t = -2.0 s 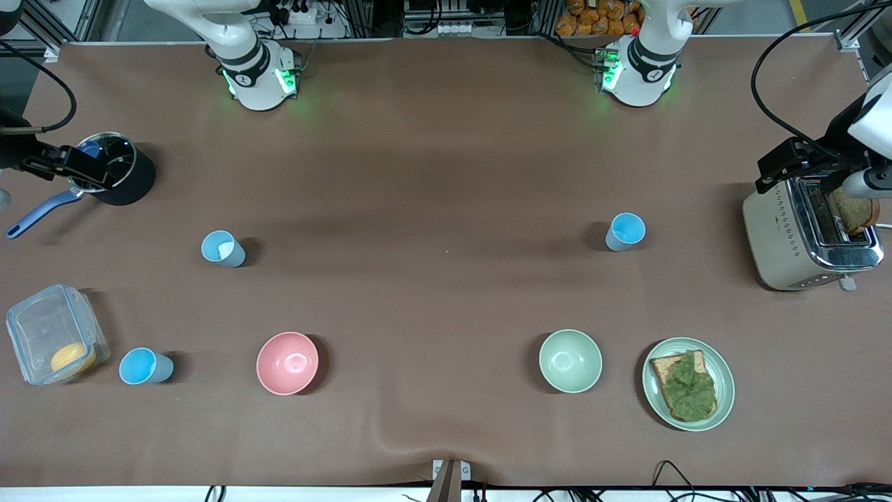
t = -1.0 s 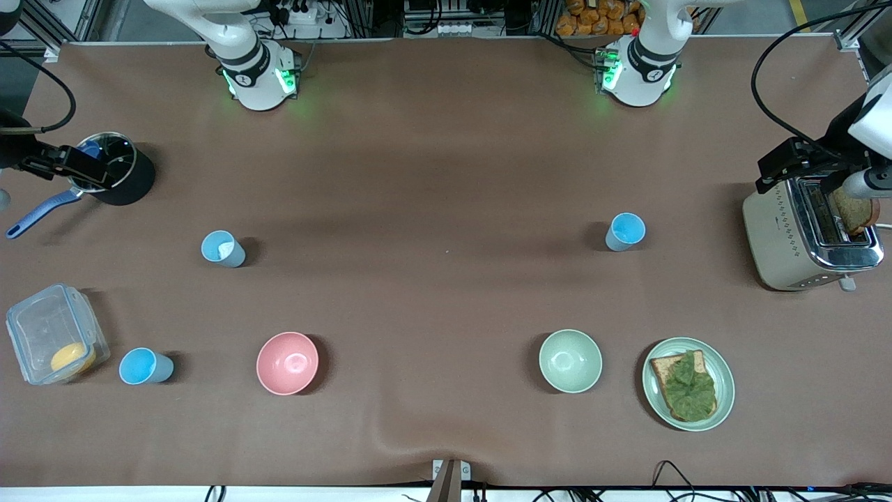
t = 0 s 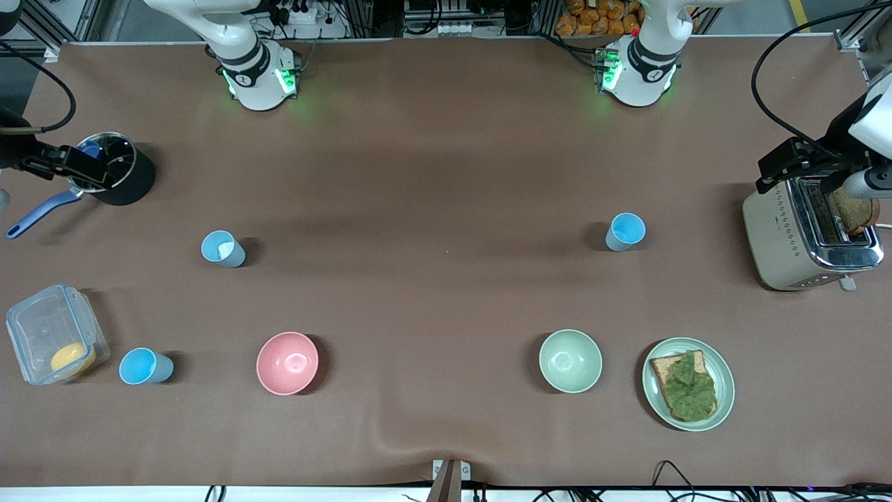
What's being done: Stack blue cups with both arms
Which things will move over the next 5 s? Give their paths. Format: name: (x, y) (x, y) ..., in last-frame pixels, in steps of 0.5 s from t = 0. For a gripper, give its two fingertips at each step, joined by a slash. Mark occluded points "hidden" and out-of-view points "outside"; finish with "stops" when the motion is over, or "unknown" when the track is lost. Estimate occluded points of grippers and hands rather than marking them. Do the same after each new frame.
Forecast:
pale blue cup: (223, 248) (223, 248) (223, 248) (223, 248) (223, 248) (223, 248) (223, 248) (223, 248) (224, 248) (231, 244) (281, 244)
robot's right gripper: (57, 176)/(110, 184) (57, 176)/(110, 184) (57, 175)/(110, 184) (56, 176)/(109, 185) (107, 222)/(154, 224) (148, 261)/(187, 258) (165, 257)/(201, 253) (178, 251)/(213, 246) (196, 246)/(218, 242) (213, 243)/(214, 243) (262, 244)/(263, 244)

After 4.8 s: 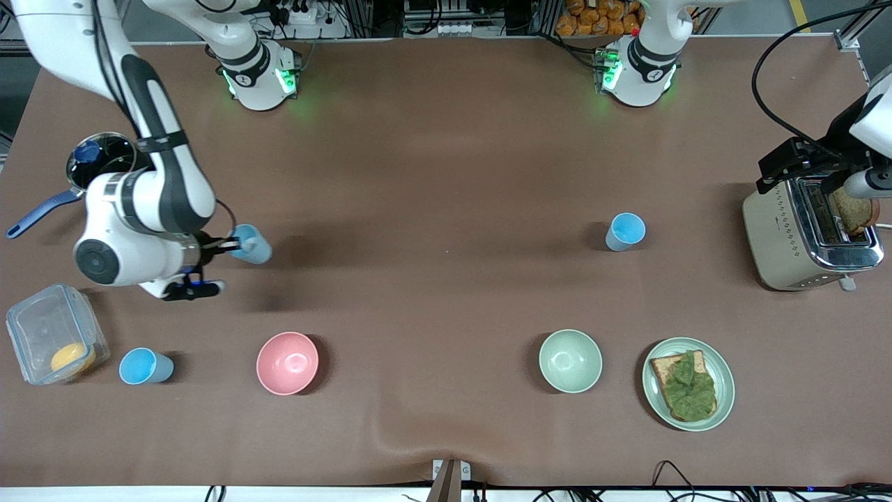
pale blue cup: (249, 244) (338, 243) (402, 235) (460, 228) (478, 230) stops
bright blue cup: (626, 231) (626, 231) (626, 231) (626, 231) (626, 231) (626, 231) (626, 231) (626, 231) (626, 231) (622, 229) (584, 227)
robot's left gripper: (762, 189)/(821, 188) (762, 190)/(821, 189) (758, 191)/(817, 190) (730, 202)/(784, 202) (683, 227)/(731, 228) (621, 237)/(661, 235) (598, 229)/(635, 225) (593, 227)/(628, 223) (599, 226)/(616, 225) (616, 224)/(617, 224) (572, 212)/(573, 212)
robot's right gripper: (233, 243)/(234, 243) (327, 241)/(328, 241) (405, 229)/(406, 229) (448, 224)/(449, 224) (466, 222)/(468, 222) (457, 227)/(485, 226) (371, 244)/(413, 247) (237, 264)/(282, 265) (136, 272)/(184, 272) (91, 241)/(144, 241) (81, 212)/(135, 214)

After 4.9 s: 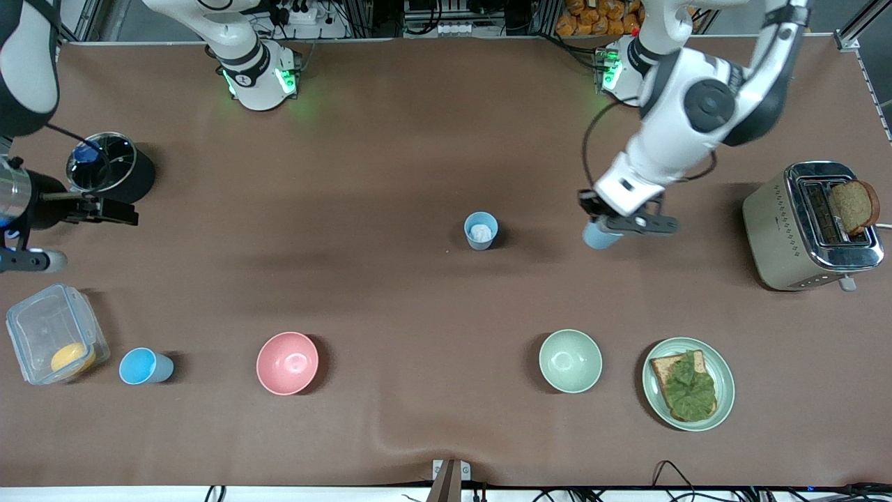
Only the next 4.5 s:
bright blue cup: (604, 230) (504, 215) (483, 216) (482, 220) stops
robot's left gripper: (592, 218)/(593, 218) (484, 195)/(486, 196) (475, 205)/(476, 205) (465, 205)/(466, 205) (472, 213)/(473, 213) (468, 218)/(486, 219) (510, 245)/(553, 245) (654, 234)/(702, 230) (735, 197)/(785, 190) (738, 194)/(790, 187)
robot's right gripper: (81, 217)/(135, 219) (62, 200)/(116, 203) (63, 198)/(117, 201) (68, 200)/(121, 205) stops

